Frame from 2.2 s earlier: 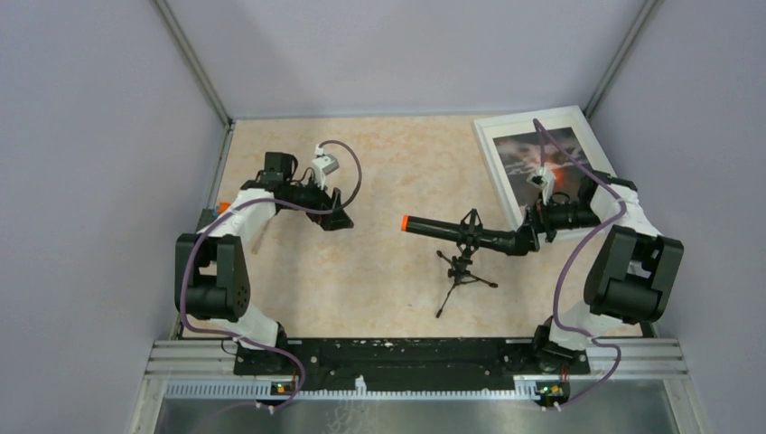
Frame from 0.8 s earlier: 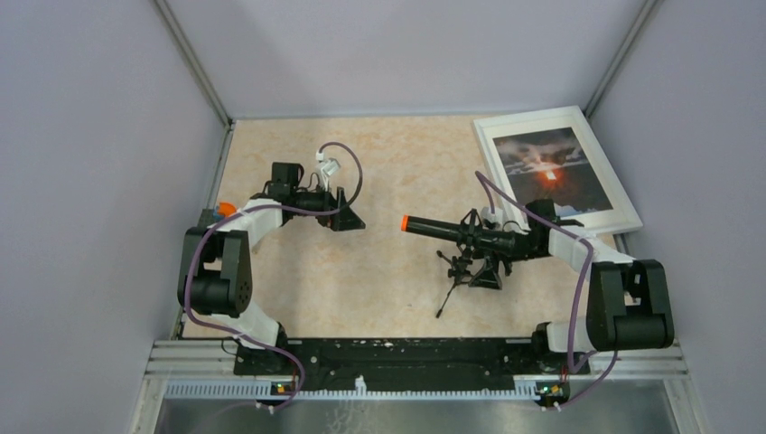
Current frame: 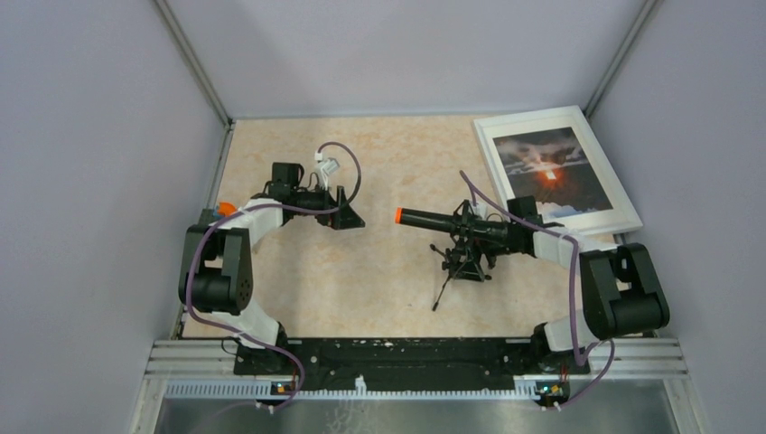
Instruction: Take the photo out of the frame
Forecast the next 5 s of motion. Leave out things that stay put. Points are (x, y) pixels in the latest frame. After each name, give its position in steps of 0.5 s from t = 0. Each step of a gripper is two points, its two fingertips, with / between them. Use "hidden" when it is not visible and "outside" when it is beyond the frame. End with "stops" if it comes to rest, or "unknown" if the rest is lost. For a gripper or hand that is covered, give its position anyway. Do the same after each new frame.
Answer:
black microphone on tripod: (460, 242) (451, 218) (435, 205) (419, 194) (399, 168) (373, 131) (364, 118) stops
robot's left gripper: (350, 217)/(364, 223) (335, 214)/(349, 214) (331, 212)/(346, 212) (324, 209)/(338, 208) (317, 208)/(332, 206) (312, 207)/(327, 204) (303, 199)/(319, 195) (298, 194)/(316, 191) (278, 177)/(303, 184) (294, 184)/(318, 203) (307, 200)/(328, 222)
robot's right gripper: (453, 274)/(460, 252) (445, 253)/(455, 232) (437, 236)/(448, 216) (419, 231)/(431, 216) (396, 201)/(411, 191) (380, 169)/(396, 162) (371, 153)/(387, 149) (404, 151)/(422, 153) (452, 145)/(474, 156) (453, 178)/(475, 192) (493, 178)/(523, 176)

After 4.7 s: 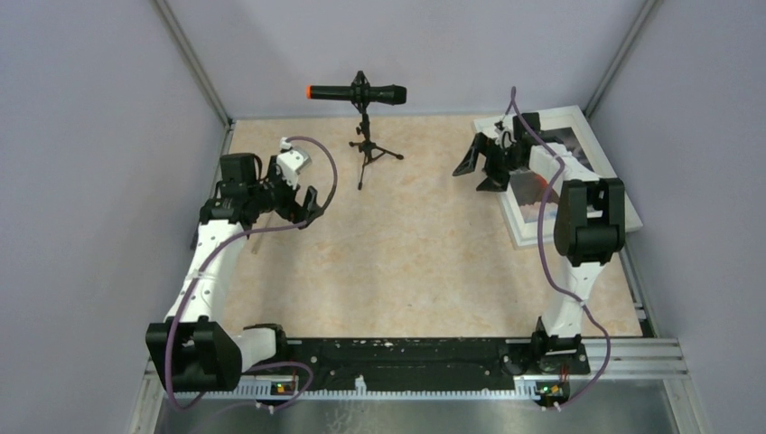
white picture frame with photo: (553, 174) (553, 174) (553, 174) (527, 185) (503, 199) (474, 225) (467, 231) (466, 231) (464, 233) (461, 236) (448, 236)
robot's left gripper: (300, 190)/(323, 211) (306, 201)/(328, 223) (306, 203)/(328, 225) (309, 203)/(329, 227) (319, 209)/(336, 236) (362, 241)/(361, 275) (408, 262)/(393, 290) (445, 267)/(433, 286) (447, 280)/(442, 287) (453, 297)/(449, 307) (459, 297)/(456, 314)
robot's right gripper: (455, 174)/(477, 188) (497, 181)/(527, 175) (489, 190)/(513, 184) (468, 210)/(481, 203) (449, 241)/(458, 233) (440, 278)/(445, 270) (459, 240)/(469, 230) (529, 224)/(548, 226) (543, 248)/(565, 252) (528, 252)/(548, 255) (513, 239)/(531, 241)

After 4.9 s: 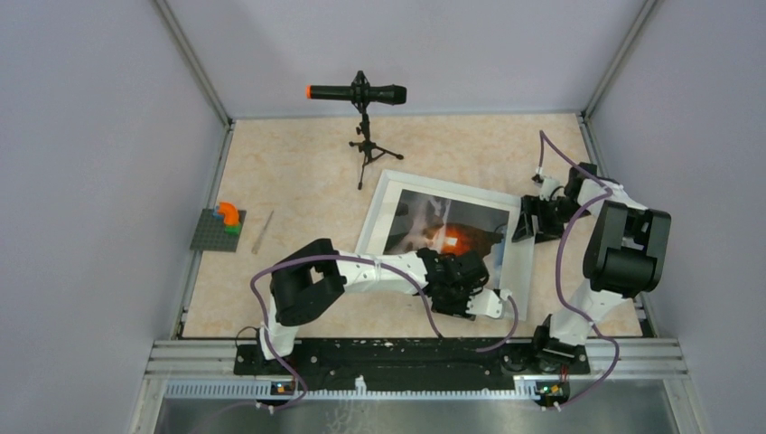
white picture frame with photo: (448, 236) (448, 236) (448, 235) (447, 234) (446, 232) (447, 231) (449, 230) (494, 210) (524, 173) (550, 133) (538, 123)
robot's left gripper: (452, 297)/(448, 313) (469, 299)/(467, 311) (470, 305)/(470, 306) (472, 298)/(472, 302) (476, 291)/(476, 295) (479, 290)/(479, 295) (478, 282)/(479, 298) (447, 224)/(454, 260) (420, 234)/(429, 268) (405, 230)/(416, 263) (369, 206)/(387, 232)
robot's right gripper: (513, 240)/(532, 242) (522, 237)/(539, 243) (519, 246)/(536, 255) (518, 250)/(532, 263) (511, 246)/(518, 261) (503, 245)/(506, 255) (506, 241)/(507, 245) (541, 220)/(544, 223) (580, 177)/(585, 179) (610, 137)/(619, 136) (586, 127)/(596, 121)

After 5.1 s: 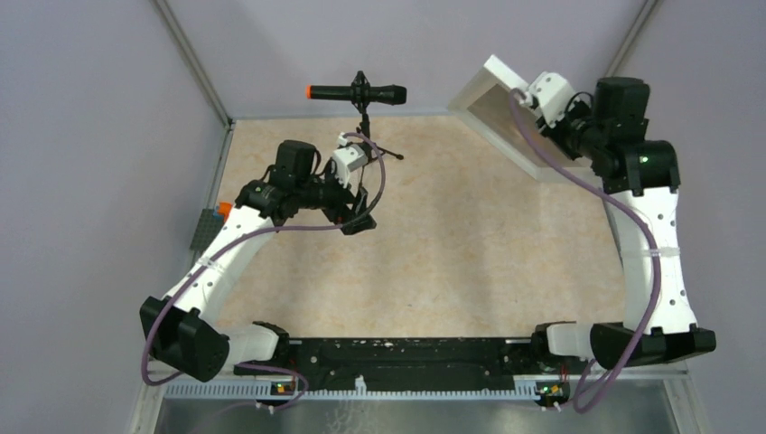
white picture frame with photo: (529, 125) (510, 167) (501, 178) (487, 188) (476, 191) (468, 195) (467, 198) (465, 201) (463, 205) (455, 213) (447, 222)
robot's left gripper: (357, 202)/(375, 223) (329, 183)/(351, 198) (330, 183)/(351, 198) (327, 190)/(350, 205) (327, 194)/(349, 207) (323, 194)/(346, 208) (342, 211)/(359, 233) (395, 238)/(399, 266) (411, 234)/(414, 262) (398, 228)/(404, 257) (349, 220)/(362, 246)
robot's right gripper: (558, 132)/(566, 124) (518, 185)/(521, 177) (502, 208)/(505, 200) (487, 236)/(491, 224) (472, 242)/(477, 229) (445, 263)/(451, 239) (437, 272)/(446, 239) (478, 185)/(501, 170) (492, 144)/(517, 136) (484, 152)/(506, 146) (486, 172)/(506, 165)

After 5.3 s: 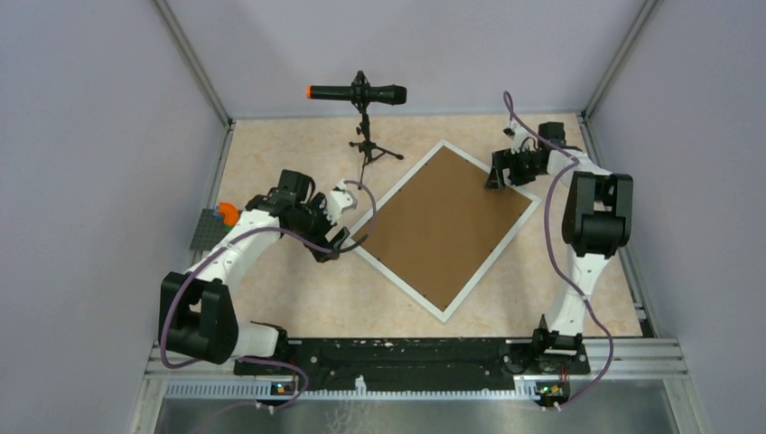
white picture frame with photo: (442, 228) (438, 231) (429, 232) (409, 236) (397, 241) stops
thin clear screwdriver: hidden hidden hidden (262, 231) (262, 231) (262, 232) (302, 221) (377, 205) (399, 217) (399, 211) (395, 180)
robot's left gripper: (323, 233)/(338, 257) (335, 253)/(343, 268) (333, 229)/(343, 241) (293, 204)/(311, 216) (262, 231)/(280, 241) (258, 242)/(266, 247) (293, 215)/(293, 215) (374, 217)/(374, 217) (388, 226)/(388, 226) (385, 211)/(390, 230) (372, 200)/(376, 206)
robot's right gripper: (485, 188)/(504, 183) (482, 204)/(501, 200) (483, 213)/(503, 207) (466, 240)/(482, 235) (466, 248)/(481, 245) (465, 237)/(479, 231) (446, 210)/(455, 205) (412, 211)/(413, 203) (399, 216)/(400, 212) (400, 199)/(400, 199) (410, 153)/(410, 153)

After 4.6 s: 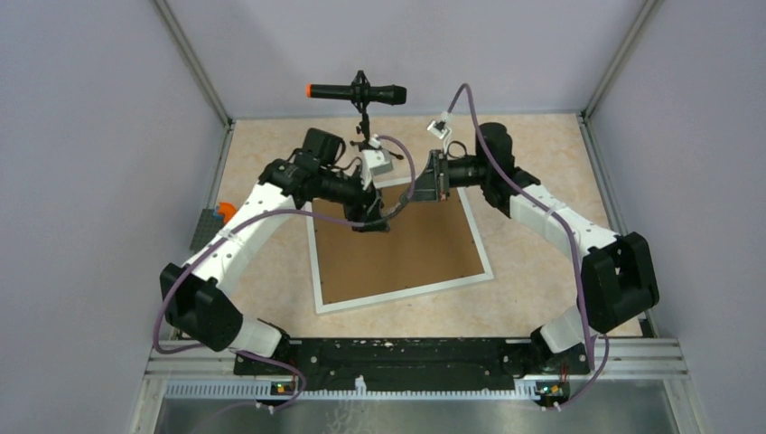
thin clear screwdriver: (397, 206) (394, 173) (387, 178) (383, 182) (384, 182) (385, 184) (392, 196) (400, 216) (408, 224) stops
robot's left gripper: (383, 207)/(389, 228) (373, 200)/(376, 206) (390, 200)/(388, 205) (384, 192)/(381, 189) (384, 187)/(381, 184) (386, 186)/(385, 185) (385, 199)/(386, 200) (396, 224)/(397, 228) (411, 220)/(411, 225) (413, 224)/(413, 229) (403, 222)/(407, 238)
robot's right gripper: (401, 196)/(401, 196) (410, 153)/(410, 153) (395, 169)/(395, 169) (398, 168)/(398, 168) (390, 172)/(391, 172) (388, 181)/(389, 170) (447, 159)/(455, 151) (456, 203)/(467, 206) (424, 227)/(424, 224) (418, 226)/(418, 226) (418, 219)/(418, 219)

